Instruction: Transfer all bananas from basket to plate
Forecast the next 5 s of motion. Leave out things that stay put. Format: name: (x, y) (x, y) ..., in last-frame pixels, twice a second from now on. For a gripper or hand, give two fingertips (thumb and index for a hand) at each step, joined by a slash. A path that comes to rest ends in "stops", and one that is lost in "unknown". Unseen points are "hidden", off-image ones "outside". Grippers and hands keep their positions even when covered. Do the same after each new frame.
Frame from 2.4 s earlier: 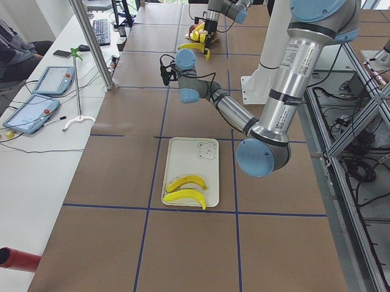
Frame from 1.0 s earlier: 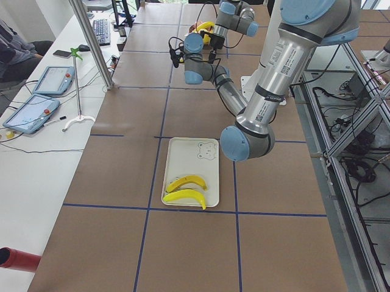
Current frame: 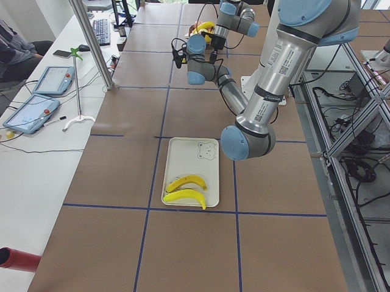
yellow banana: (197, 62) (195, 67) (192, 74) (188, 82) (189, 107) (189, 133) (189, 159) (187, 166) (185, 171) stops
robot's left gripper: (192, 66)/(190, 59) (191, 66)/(189, 61) (190, 71)/(188, 66) (182, 87)/(180, 82) (179, 116)/(177, 112) (182, 150)/(179, 146) (181, 168)/(177, 163) (177, 174)/(173, 168) (175, 168)/(166, 154) (184, 140)/(178, 124) (193, 128)/(190, 113)
robot's right gripper: (209, 75)/(209, 74) (210, 73)/(209, 72) (212, 67)/(211, 67) (207, 61)/(206, 59) (200, 57)/(198, 52) (196, 47)/(194, 42) (197, 45)/(194, 39) (196, 44)/(194, 38) (197, 41)/(194, 35) (201, 29)/(198, 23) (208, 25)/(205, 20)

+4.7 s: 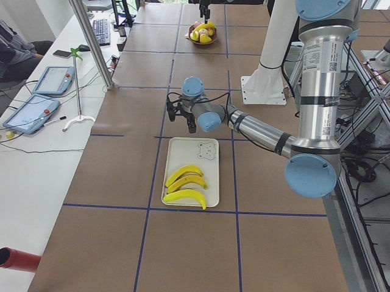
yellow banana: (204, 26) (204, 26) (204, 26) (202, 26) (202, 26) (202, 26) (201, 25) (197, 22) (192, 29) (187, 36) (191, 47)
robot's left gripper: (189, 133)/(185, 117) (193, 128)/(190, 113) (193, 127)/(190, 112) (193, 128)/(190, 112) (193, 128)/(190, 113) (193, 128)/(190, 113) (193, 128)/(190, 113) (193, 128)/(190, 113) (190, 122)/(188, 107) (188, 112)/(187, 97) (187, 99)/(186, 84)
robot's right gripper: (205, 26)/(201, 21) (209, 25)/(206, 19) (209, 27)/(205, 20) (209, 30)/(205, 23) (210, 31)/(206, 25) (209, 31)/(207, 28) (208, 30)/(206, 27) (204, 24)/(202, 21) (198, 27)/(197, 24) (194, 40)/(193, 39) (198, 53)/(197, 52)

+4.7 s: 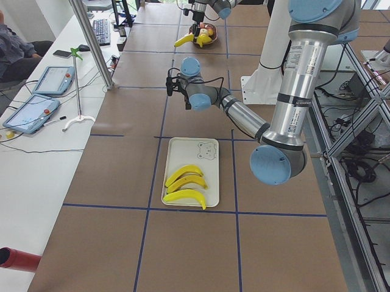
yellow banana: (185, 40) (196, 54) (204, 63) hidden (201, 69) (201, 69) (201, 70) (200, 74) (198, 90) (197, 108) (196, 126)
robot's left gripper: (187, 105)/(186, 90) (188, 95)/(186, 79) (189, 84)/(187, 69) (194, 77)/(191, 62) (199, 77)/(195, 63) (198, 72)/(196, 66) (197, 72)/(195, 67) (196, 76)/(194, 70) (191, 89)/(190, 84) (191, 113)/(187, 108) (189, 137)/(184, 134)
robot's right gripper: (195, 46)/(194, 45) (203, 60)/(202, 60) (209, 71)/(208, 72) (210, 74)/(209, 75) (210, 74)/(209, 75) (211, 74)/(210, 75) (211, 73)/(210, 74) (214, 66)/(211, 68) (203, 62)/(202, 61) (195, 53)/(195, 49) (194, 39)/(192, 34)

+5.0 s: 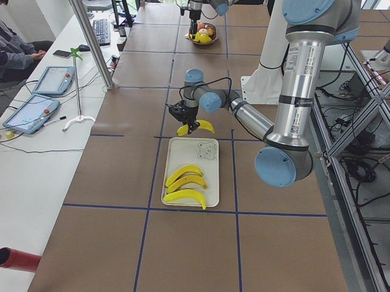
yellow banana: (196, 127) (192, 139) (187, 151) (183, 164) stops
human hand on the left: (42, 53)/(46, 54) (38, 56)/(42, 58) (35, 58)/(39, 61) (31, 61)/(36, 64) (27, 63)/(32, 66) (25, 64)/(30, 67) (29, 63)/(33, 66) (32, 62)/(36, 66) (34, 61)/(38, 64) (31, 52)/(35, 56) (25, 36)/(27, 41)
human hand on the right: (41, 52)/(46, 52) outside outside outside outside outside outside outside (31, 56)/(36, 59) (34, 55)/(38, 59) outside
robot's left gripper: (189, 138)/(184, 134) (183, 155)/(179, 151) (177, 168)/(172, 164) (170, 174)/(161, 162) (170, 181)/(166, 164) (170, 192)/(175, 174) (178, 193)/(183, 172) (188, 201)/(192, 180) (194, 209)/(197, 188) (199, 212)/(201, 190) (199, 211)/(201, 189)
robot's right gripper: (194, 39)/(192, 34) (195, 28)/(192, 23) (196, 26)/(193, 21) (196, 24)/(192, 19) (197, 17)/(193, 12) (203, 4)/outside outside stops

